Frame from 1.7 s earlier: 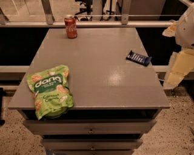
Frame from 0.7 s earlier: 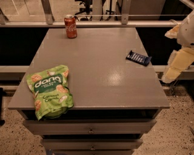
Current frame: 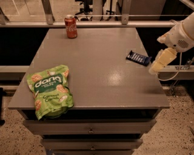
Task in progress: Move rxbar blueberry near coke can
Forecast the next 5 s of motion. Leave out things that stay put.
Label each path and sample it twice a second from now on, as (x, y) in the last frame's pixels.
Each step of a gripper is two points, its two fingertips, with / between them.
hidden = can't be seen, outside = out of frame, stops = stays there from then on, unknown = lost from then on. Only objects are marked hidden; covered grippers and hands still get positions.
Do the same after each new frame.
dark blue rxbar blueberry bar: (139, 58) (139, 58) (139, 58) (139, 58) (137, 60) (136, 62) stops
robot gripper with yellow fingers: (151, 73)/(158, 40) (143, 71)/(152, 43) (136, 67)/(145, 47) (132, 63)/(138, 51) (135, 57)/(136, 52) (138, 50)/(136, 48) (141, 44)/(140, 41) (142, 42)/(141, 39) (136, 50)/(135, 47) (132, 58)/(141, 43) (132, 64)/(145, 41)

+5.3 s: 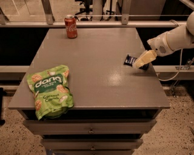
dark blue rxbar blueberry bar: (136, 62) (136, 62) (136, 62) (137, 59) (137, 57) (135, 44) (132, 40) (120, 42) (105, 45) (103, 47) (102, 48)
robot gripper with yellow fingers: (134, 67)/(148, 41) (133, 68)/(145, 45) (132, 66)/(139, 53) (134, 62)/(137, 54) (134, 58)/(136, 51) (133, 46)/(136, 39) (130, 42)/(133, 34) (118, 40)/(119, 34) (104, 36)/(103, 33) (93, 35)/(91, 32) (91, 35)/(89, 33)

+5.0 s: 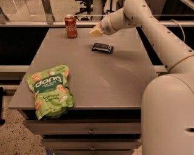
dark blue rxbar blueberry bar: (102, 48) (102, 48) (102, 48) (102, 48) (102, 48) (101, 47) (102, 39) (92, 36) (86, 37) (83, 38) (83, 39)
robot gripper with yellow fingers: (91, 35)/(89, 33) (96, 41)/(98, 35) (97, 51)/(108, 31) (98, 52)/(107, 36) (99, 54)/(105, 42) (101, 49)/(104, 42) (102, 42)/(105, 35) (92, 39)/(95, 31) (86, 39)/(89, 32) (83, 40)/(86, 33) (82, 41)/(86, 33)

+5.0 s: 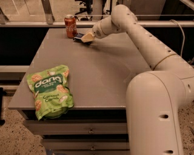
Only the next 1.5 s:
robot gripper with yellow fingers: (82, 41)/(86, 33) (82, 43)/(93, 28) (94, 39)/(108, 21) (105, 35)/(120, 16)

